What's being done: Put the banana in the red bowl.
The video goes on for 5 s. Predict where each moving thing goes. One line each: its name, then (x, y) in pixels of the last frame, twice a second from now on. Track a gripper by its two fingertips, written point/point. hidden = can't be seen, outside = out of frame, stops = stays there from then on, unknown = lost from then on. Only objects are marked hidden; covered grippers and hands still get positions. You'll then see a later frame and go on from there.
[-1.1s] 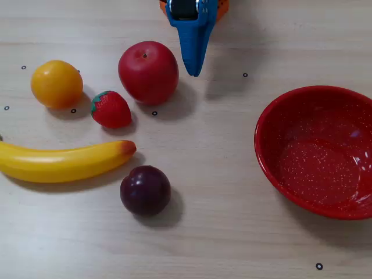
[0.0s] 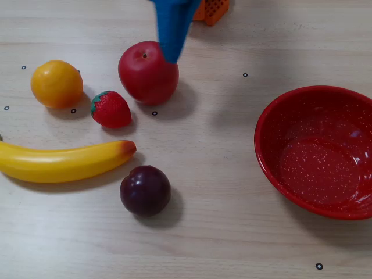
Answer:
yellow banana: (64, 163) (64, 163) (64, 163) (64, 163) (64, 161) (62, 151) (51, 139) (41, 126) (66, 109) (234, 76) (346, 81)
blue gripper: (169, 62)/(174, 62) (115, 89)/(122, 89) (60, 129)/(74, 115) (31, 165)/(54, 125) (48, 178)/(60, 137) (54, 178)/(64, 139) (41, 166)/(56, 127) (27, 153)/(49, 114) (54, 136)/(74, 99) (241, 99)/(234, 73) (364, 106)/(336, 69)

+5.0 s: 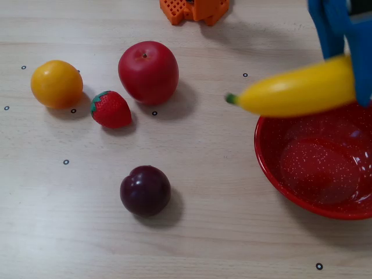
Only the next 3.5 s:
yellow banana: (346, 81) (352, 104) (325, 137) (304, 154) (295, 138) (310, 156) (306, 152) (295, 141)
blue gripper: (364, 106)/(336, 69) (368, 127)/(349, 92) (346, 157)/(325, 124) (313, 144)/(298, 113) (286, 69)/(277, 38) (215, 43)/(214, 33) (195, 54)/(198, 51) (192, 71)/(197, 72)

